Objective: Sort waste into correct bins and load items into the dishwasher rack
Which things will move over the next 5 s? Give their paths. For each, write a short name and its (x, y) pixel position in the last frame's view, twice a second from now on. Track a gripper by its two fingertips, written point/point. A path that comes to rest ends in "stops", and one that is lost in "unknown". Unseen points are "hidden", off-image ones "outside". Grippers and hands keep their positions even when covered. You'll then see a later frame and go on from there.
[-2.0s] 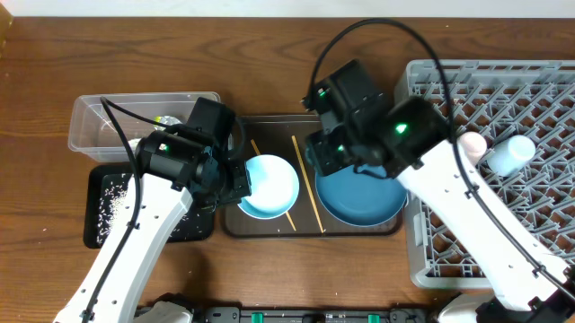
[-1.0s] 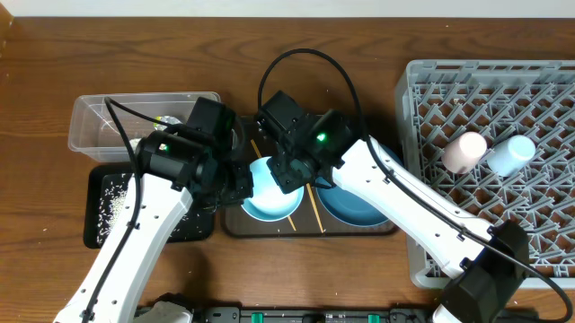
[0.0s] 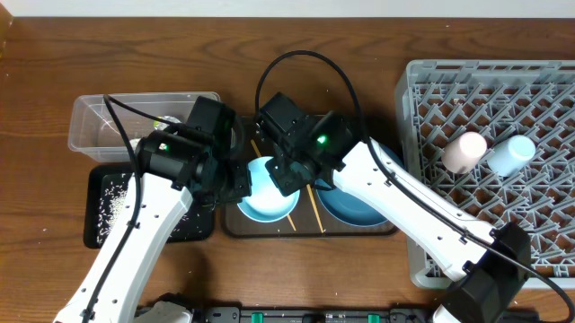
light blue bowl: (268, 189) (287, 168) hidden (496, 68) hidden (562, 95) (553, 92) (546, 90) (550, 92) (554, 94) (549, 95)
robot's left gripper: (236, 195)/(238, 195) (225, 187)/(249, 180) (215, 181)/(259, 169) stops
robot's right gripper: (290, 173)/(290, 173) (316, 150)/(316, 150) (411, 104)/(411, 104) (528, 65)/(528, 65) outside outside (559, 76)/(559, 76) (556, 75)/(556, 75) (555, 77)/(555, 77) (566, 74)/(566, 74) (558, 77)/(558, 77)

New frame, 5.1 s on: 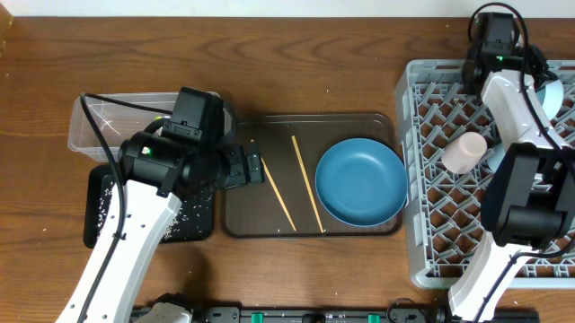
light blue bowl: (548, 95) (545, 98) (531, 97) (524, 96) (524, 96) (524, 96) (519, 98) (508, 103) (497, 107) (492, 112) (496, 116)
robot's right gripper: (556, 79)/(556, 79) (554, 80)/(554, 80) (516, 78)/(528, 65) (473, 73)/(487, 53) (484, 59)/(504, 49) outside (555, 95)/(555, 95) (530, 93)/(530, 93) (541, 96)/(541, 96) (532, 97)/(534, 98) (506, 95)/(506, 95)

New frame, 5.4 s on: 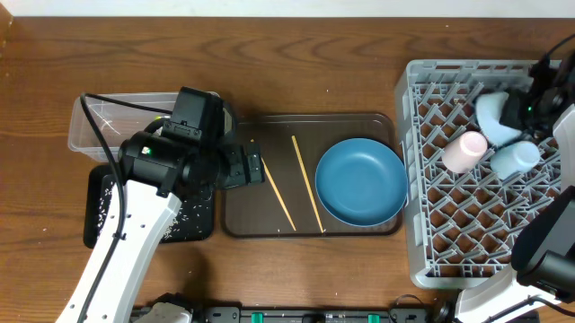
dark blue plate: (361, 182) (361, 182) (361, 182) (361, 182) (361, 182) (361, 182) (361, 182) (363, 184) (361, 183) (369, 173) (423, 167)
robot's right gripper: (511, 115)/(511, 115) (514, 103)/(514, 103) (458, 115)/(467, 123) (389, 145)/(403, 149) (331, 167)/(349, 160) (317, 193)/(336, 186) (313, 205)/(331, 198) (318, 210)/(326, 206) (322, 200)/(322, 200) (319, 192)/(319, 192) (378, 181)/(378, 181)

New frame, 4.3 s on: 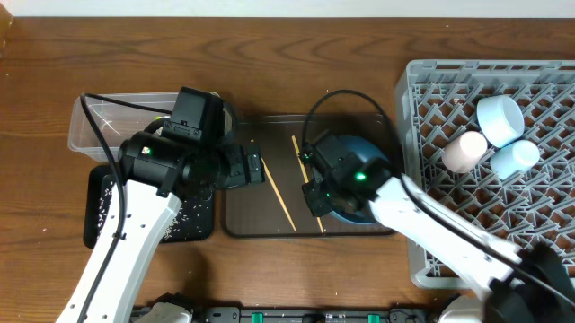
dark blue plate: (358, 179) (386, 164) (475, 177) (532, 204) (521, 208) (511, 205) (508, 205) (505, 205) (507, 206) (510, 210) (511, 212)
robot's right gripper: (315, 194)/(315, 194) (350, 184)/(350, 184) (431, 187)/(431, 187) (483, 194)/(483, 194) (467, 191)/(467, 191) (459, 187)/(459, 187) (452, 184)/(466, 188) (454, 173)/(491, 184) (534, 181)/(565, 205) (531, 215)/(551, 243) (516, 219)/(533, 246)

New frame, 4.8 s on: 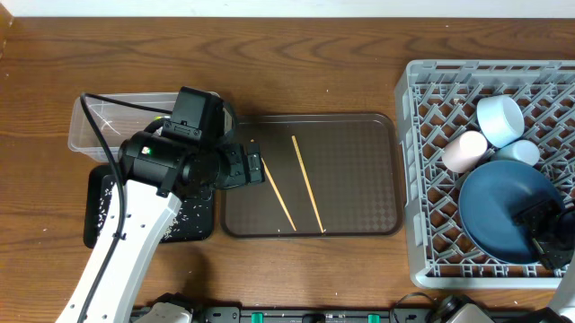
dark blue plate: (511, 212) (511, 212) (511, 212) (511, 212) (507, 204) (542, 162) (573, 126) hidden hidden hidden hidden
robot's right gripper: (517, 224)/(535, 252) (531, 198)/(554, 232) (536, 222)/(559, 258) (520, 237)/(537, 265) (520, 239)/(530, 257) (545, 222)/(545, 222) outside outside outside outside outside

